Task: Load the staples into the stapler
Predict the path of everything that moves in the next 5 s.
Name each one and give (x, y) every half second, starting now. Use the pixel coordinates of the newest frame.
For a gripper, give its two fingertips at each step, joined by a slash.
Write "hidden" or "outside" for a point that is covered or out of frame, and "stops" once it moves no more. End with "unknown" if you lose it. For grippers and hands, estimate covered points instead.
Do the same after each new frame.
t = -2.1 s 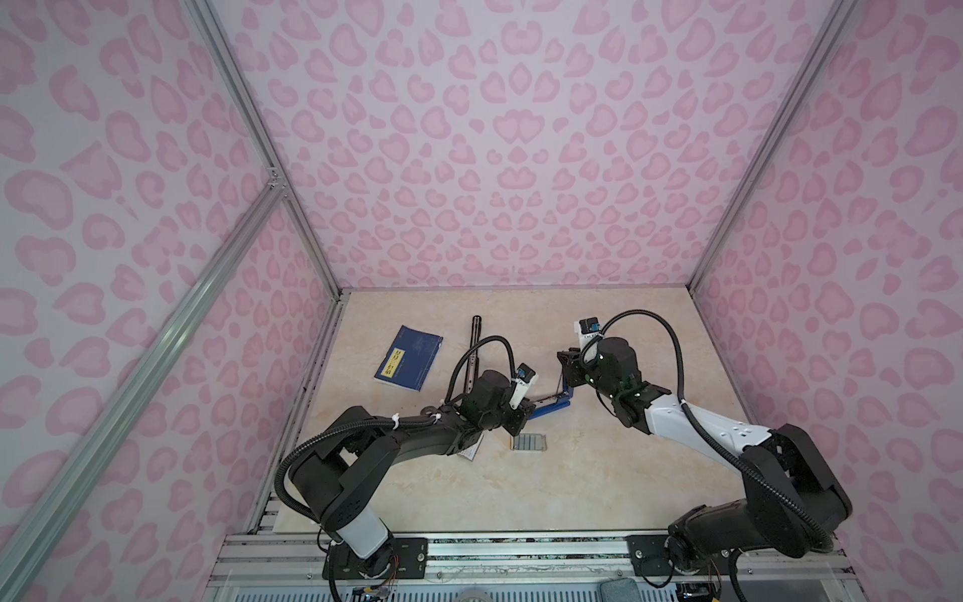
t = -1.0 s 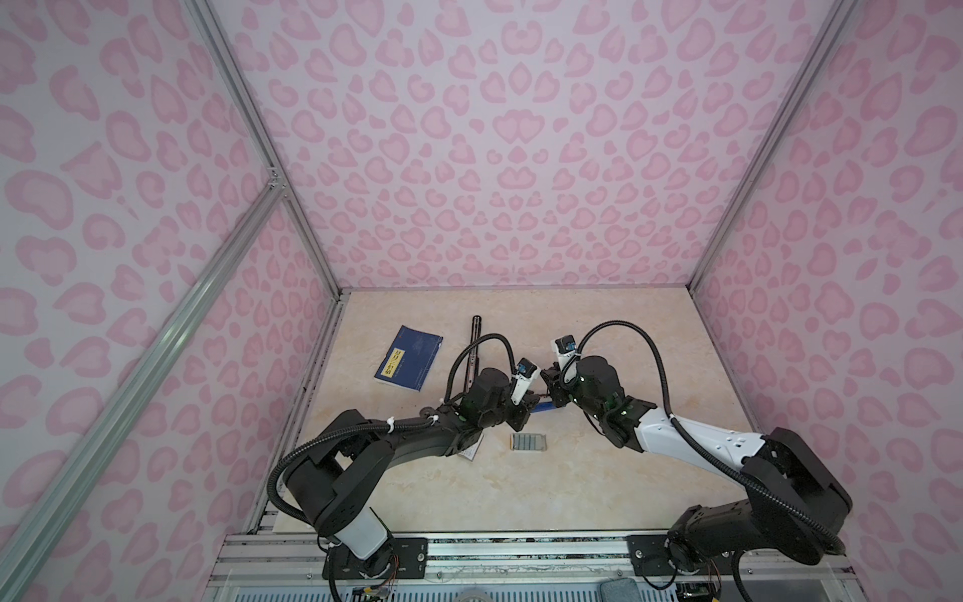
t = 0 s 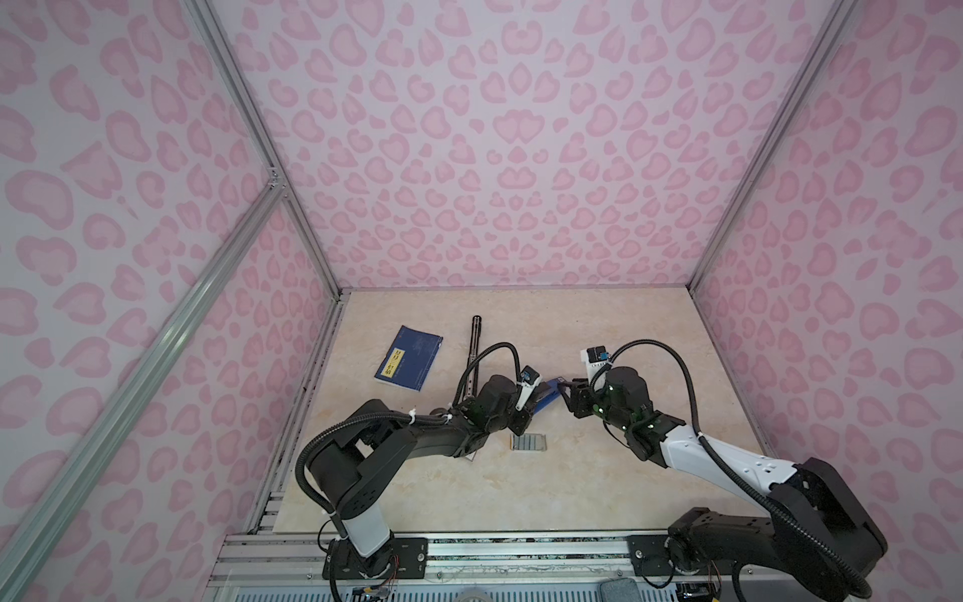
blue stapler: (545, 396) (548, 394) (548, 394) (548, 394) (548, 394) (549, 391) (551, 386) (549, 375) (552, 363) stops
robot's left gripper: (531, 400)/(535, 404) (527, 404)/(534, 410) (515, 407)/(527, 415) (522, 384)/(540, 395) (526, 395)/(540, 404) (526, 403)/(535, 409) (530, 400)/(538, 406) (533, 387)/(542, 391) (541, 369)/(556, 375) (519, 369)/(536, 374) (462, 385)/(481, 387)
robot's right gripper: (557, 385)/(571, 382) (578, 390)/(592, 390) (580, 388)/(596, 387) (580, 388)/(595, 388) (583, 391)/(598, 390) (584, 391)/(599, 391) (585, 392)/(600, 392) (587, 394)/(602, 394) (594, 397)/(609, 397) (592, 395)/(607, 395) (569, 404)/(583, 401)

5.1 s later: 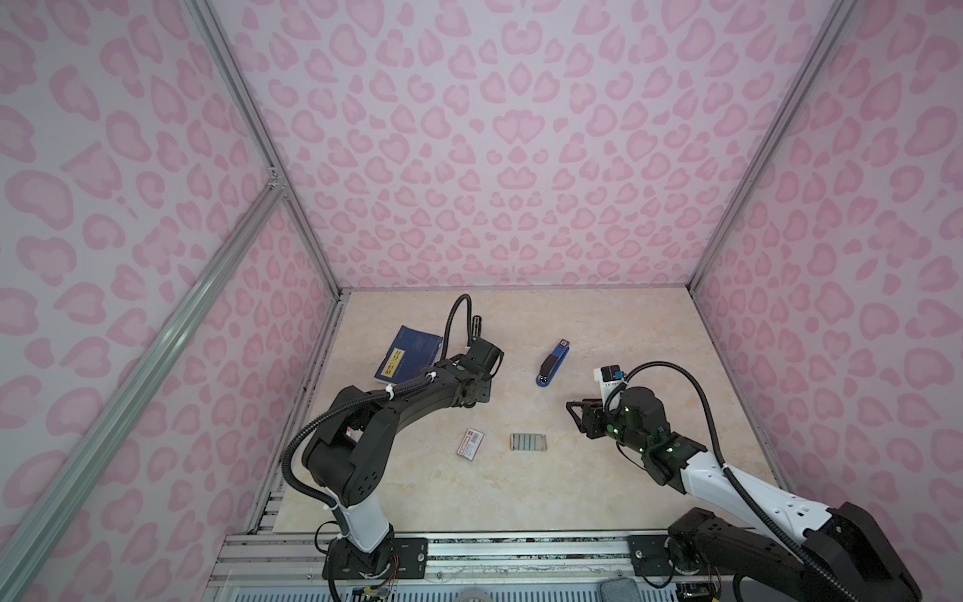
long black stapler: (472, 360) (475, 361) (492, 365) (503, 367) stops
robot's left gripper: (462, 385)/(481, 387) (464, 384)/(480, 385) (489, 390)/(504, 391) (505, 397)/(521, 398) (479, 384)/(500, 386) (481, 387)/(506, 386) (520, 432)/(534, 432) (530, 440)/(541, 441) stops
robot's right gripper: (567, 405)/(582, 402) (571, 403)/(586, 400) (574, 405)/(589, 402) (578, 404)/(592, 402) (575, 406)/(590, 402) (570, 404)/(585, 400) (573, 424)/(587, 420) (579, 438)/(593, 433) stops

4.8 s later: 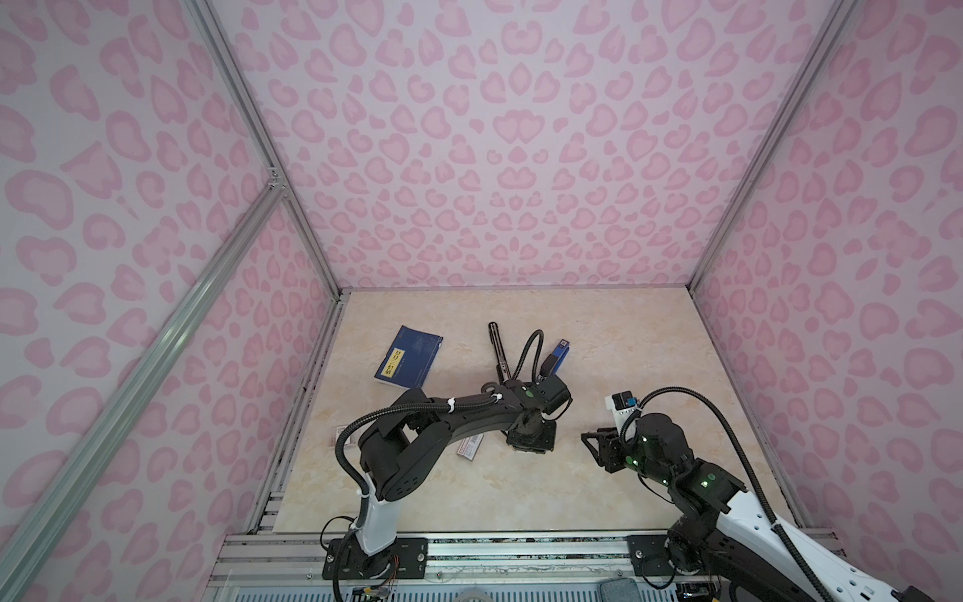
robot's left gripper: (534, 447)/(542, 448) (538, 439)/(547, 440) (539, 445)/(546, 446) (541, 448)/(542, 448) (541, 438)/(542, 438) (536, 403)/(537, 404) (542, 386)/(542, 386) (548, 388)/(548, 388) stops
robot's right gripper: (582, 437)/(597, 432) (583, 437)/(597, 432) (584, 436)/(598, 432) (585, 435)/(599, 430) (586, 428)/(601, 424) (586, 381)/(598, 381) (566, 353)/(568, 350) (554, 366)/(550, 360) (551, 374)/(546, 369) stops

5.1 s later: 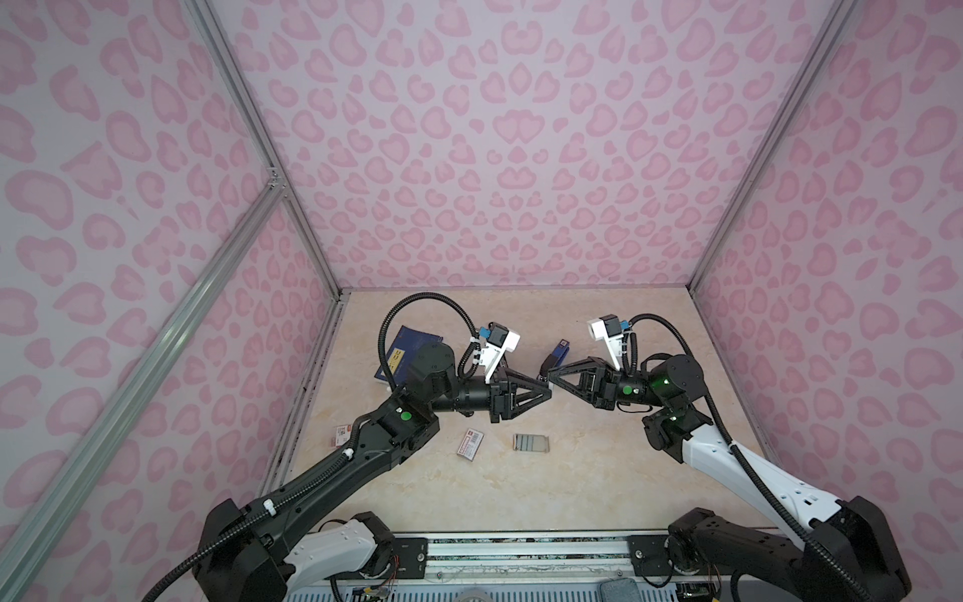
strip of staples: (548, 382) (543, 366) (521, 363) hidden hidden hidden hidden hidden hidden hidden hidden
robot's left gripper: (546, 388)/(550, 393) (483, 384)/(502, 386) (455, 408)/(478, 403) (454, 408)/(477, 403) (457, 410)/(479, 405) stops
robot's right gripper: (550, 375)/(549, 374) (543, 360)/(544, 359) (517, 358)/(521, 358) (507, 361)/(512, 360) (502, 360)/(507, 359) (500, 364)/(505, 363) (500, 366)/(504, 365) (501, 365)/(506, 364) (502, 371)/(507, 370) (505, 373)/(510, 372) (507, 377)/(512, 376)

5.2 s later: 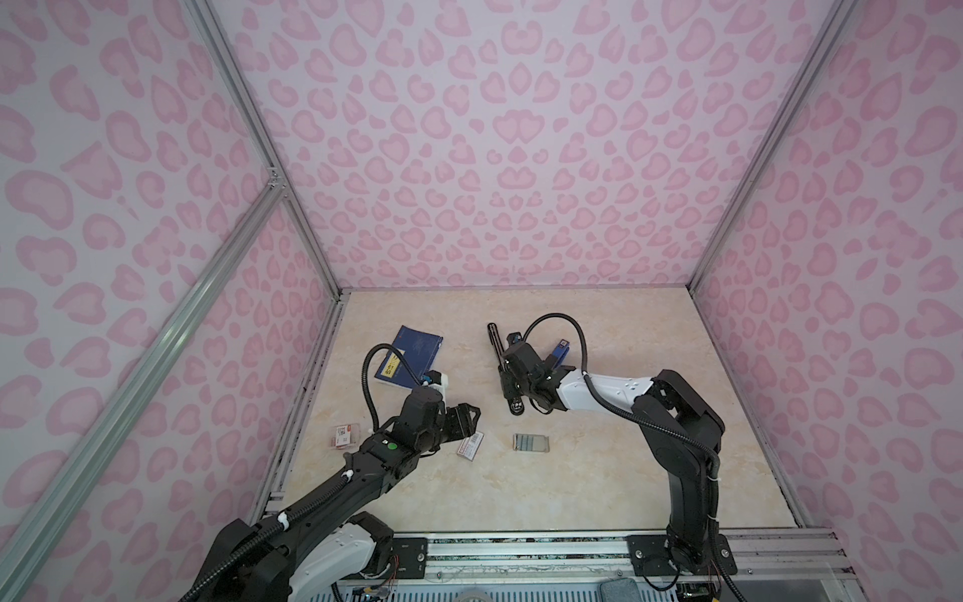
strip of staples: hidden hidden hidden (513, 391) hidden hidden (509, 393) hidden hidden (512, 397) (492, 399)
robot's right gripper: (507, 377)/(512, 376) (509, 380)/(514, 379) (507, 380)/(514, 378) (499, 366)/(514, 363) (501, 381)/(517, 377) (493, 386)/(508, 382) (490, 380)/(505, 375) (493, 391)/(507, 386) (498, 400)/(513, 395) (518, 393)/(528, 390) (499, 403)/(507, 400)

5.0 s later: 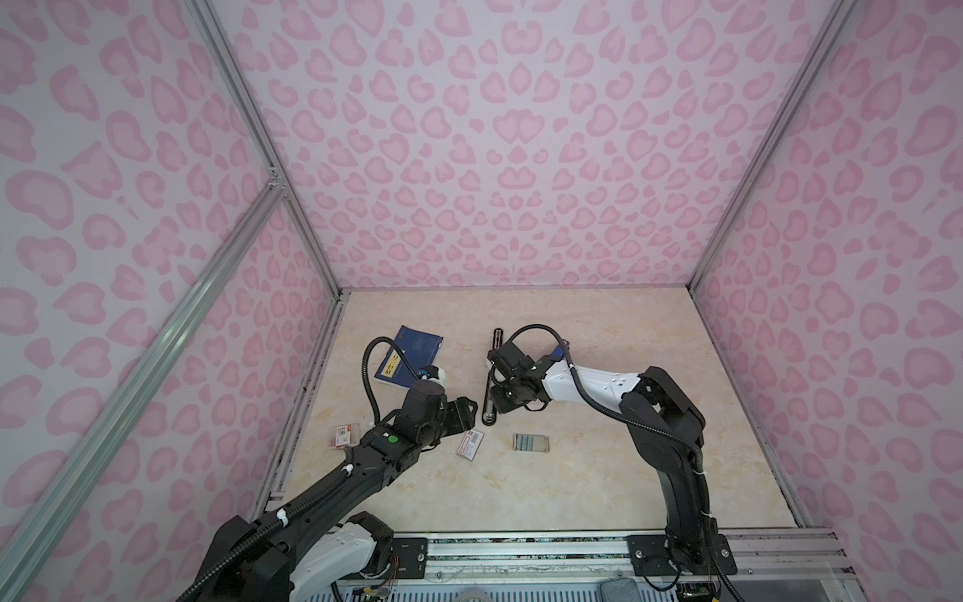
blue stapler: (552, 363) (552, 363) hidden hidden (563, 352) (564, 351) (564, 351) (564, 351) (564, 350) (566, 345) (570, 340)
long black stapler: (494, 376) (484, 373) (484, 373) (484, 373) (486, 375) (492, 377) (505, 386) (518, 395) stops
strip of staples: (491, 399) hidden hidden (476, 397) (476, 398) (479, 399) (492, 408) (503, 416) stops
robot's left gripper: (452, 412)/(476, 405) (449, 405)/(476, 400) (459, 403)/(485, 403) (478, 369)/(503, 371) (487, 349)/(508, 351) (501, 357)/(512, 360) (526, 372)/(533, 375) (530, 371)/(542, 378) stops
robot's right gripper: (495, 403)/(503, 400) (490, 395)/(502, 391) (513, 384)/(523, 383) (545, 371)/(557, 373) (545, 374)/(557, 376) (538, 383)/(548, 385) (552, 384)/(561, 389) (566, 369)/(575, 375) (552, 380)/(558, 385) (561, 359)/(567, 365) (565, 360)/(571, 369)

